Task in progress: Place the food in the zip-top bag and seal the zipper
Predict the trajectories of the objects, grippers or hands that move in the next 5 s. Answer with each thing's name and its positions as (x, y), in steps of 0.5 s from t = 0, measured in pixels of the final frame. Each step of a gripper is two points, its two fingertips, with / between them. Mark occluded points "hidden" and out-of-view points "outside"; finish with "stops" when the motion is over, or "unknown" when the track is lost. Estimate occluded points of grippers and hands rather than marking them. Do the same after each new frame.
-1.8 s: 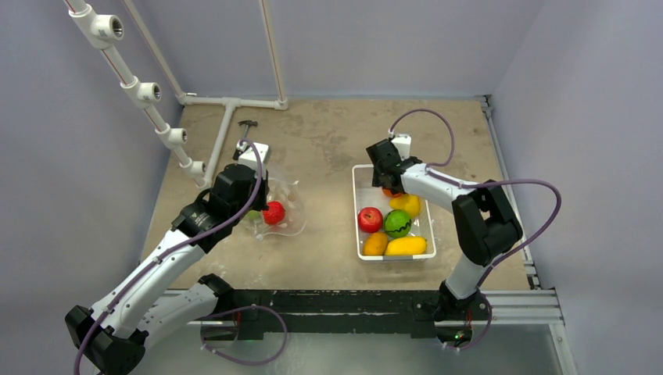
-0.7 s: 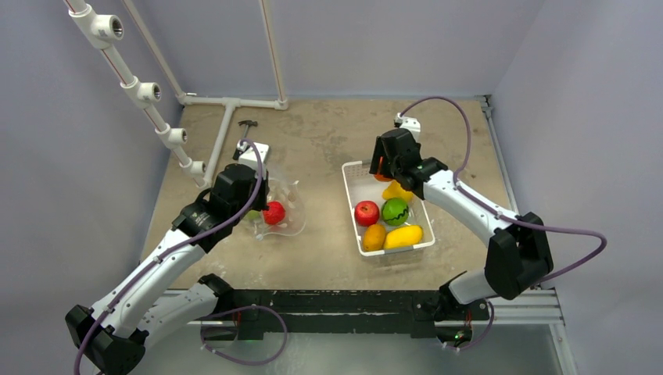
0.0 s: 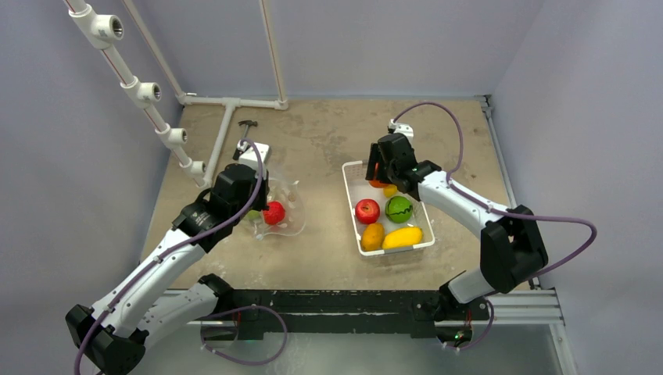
round orange: (380, 177) (364, 170) (326, 188) (308, 209) (301, 216) (287, 209) (273, 209) (268, 206) (274, 211) (279, 212) (280, 213)
robot's right gripper: (370, 171)/(392, 174) (356, 165)/(377, 165) (320, 190)/(337, 180) (305, 217)/(314, 197) (297, 228)/(303, 205) (280, 219)/(290, 198) (264, 218)/(279, 200) (258, 212)/(278, 197) (263, 211)/(289, 195) (276, 201)/(304, 191) (285, 203)/(312, 196)

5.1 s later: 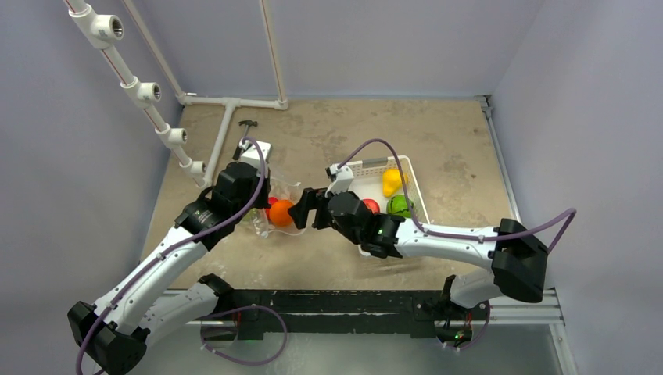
clear zip-top bag: (275, 206) (275, 206) (277, 205) (283, 200) (293, 201) (312, 206) (300, 182) (300, 198) (295, 188) (289, 188) (285, 190)
round orange: (281, 213) (281, 213) (280, 214) (274, 217) (296, 223) (305, 223) (292, 204) (297, 217) (294, 212) (283, 210) (274, 211)
red apple: (270, 206) (270, 206) (274, 205) (289, 198) hidden (306, 191) (292, 170) (299, 184) (294, 182) (287, 183) (285, 183)
light green fruit: (251, 213) (251, 214) (255, 213) (278, 207) (313, 216) (320, 213) (295, 188) (299, 199) (294, 200) (285, 199) (278, 199)
robot's left gripper: (270, 186)/(270, 186) (270, 186)/(270, 186) (271, 187)/(271, 187) (261, 187)/(261, 187) (270, 196)/(270, 196) (290, 210)/(290, 210) (287, 184)/(287, 184) (287, 193)/(287, 193) (276, 185)/(276, 185) (272, 177)/(272, 177) (270, 174)/(270, 174)
robot's right gripper: (290, 208)/(314, 204) (295, 219)/(309, 219) (299, 215)/(299, 215) (297, 190)/(297, 190) (300, 179)/(300, 179) (319, 193)/(319, 193) (317, 169)/(317, 169) (316, 184)/(316, 184) (313, 176)/(317, 175) (318, 167)/(330, 165) (341, 161)/(362, 162)

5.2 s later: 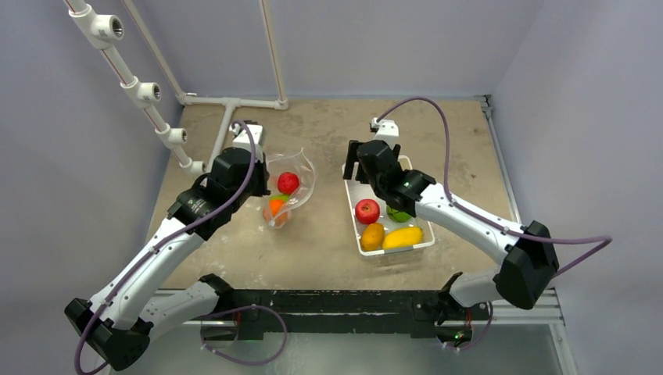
yellow pear: hidden (393, 183) (393, 183) (393, 183) (392, 183) (389, 168) (371, 146) (336, 153) (299, 174) (283, 180) (282, 194)
robot's right gripper: (349, 163)/(375, 165) (366, 163)/(394, 168) (375, 173)/(403, 177) (381, 179)/(407, 182) (385, 178)/(403, 180) (382, 163)/(401, 166) (369, 140)/(389, 141) (329, 155)/(346, 147) (293, 181)/(309, 170) (281, 184)/(298, 174) (274, 184)/(299, 174)

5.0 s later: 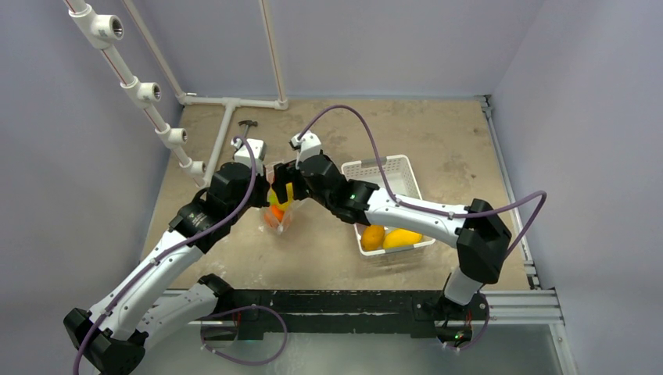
red tomato: hidden (367, 211) (367, 211) (367, 211) (367, 211) (367, 211) (367, 211) (367, 213) (367, 213) (363, 198) (352, 174)
robot's right gripper: (274, 184)/(299, 174) (276, 175)/(304, 166) (294, 164)/(324, 159) (326, 183)/(355, 190) (351, 202)/(378, 214) (361, 195)/(387, 208) (361, 196)/(387, 208) (358, 203)/(383, 213) (359, 205)/(380, 213) (356, 189)/(377, 198) (347, 165)/(369, 171)

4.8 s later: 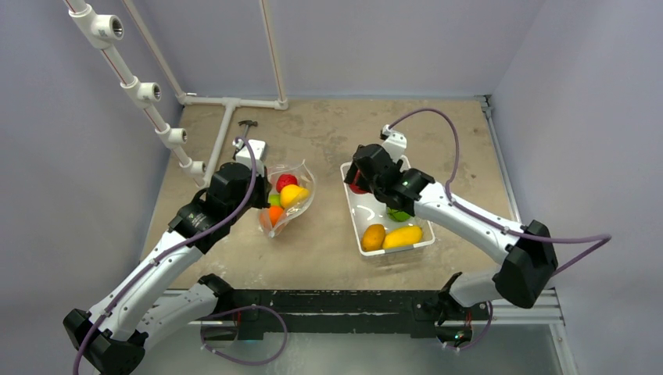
red tomato: (358, 181) (339, 159) (311, 176) (289, 189) (286, 190) (280, 195) stops
robot's right gripper: (351, 172)/(372, 180) (329, 154)/(350, 155) (291, 176)/(312, 171) (276, 190)/(298, 183) (274, 184)/(297, 179) (270, 185)/(298, 178) (283, 177)/(313, 171) (322, 192)/(352, 196) (347, 216)/(377, 225) (361, 221)/(389, 232) (363, 228)/(384, 236)

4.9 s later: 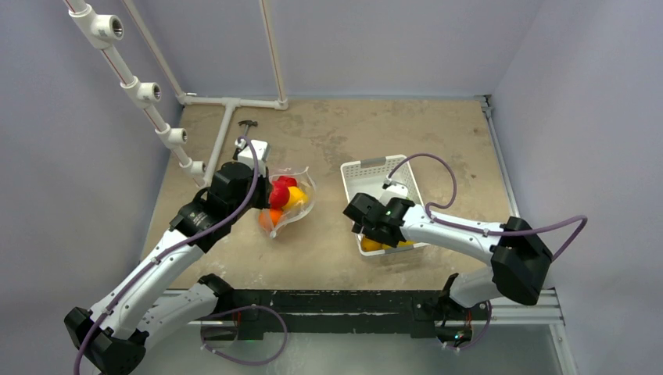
brownish-orange oval fruit: (372, 237) (370, 237) (365, 224) (360, 210) (348, 183) (324, 173) (303, 184) (294, 193) (292, 189) (290, 184) (288, 184)
robot's right gripper: (363, 227)/(385, 236) (363, 229)/(377, 234) (364, 225)/(377, 230) (359, 202)/(372, 208) (346, 179)/(360, 184) (322, 161)/(335, 160) (301, 186)/(313, 181) (293, 199)/(304, 193) (287, 183)/(300, 180) (289, 173)/(302, 170) (278, 174)/(302, 170)

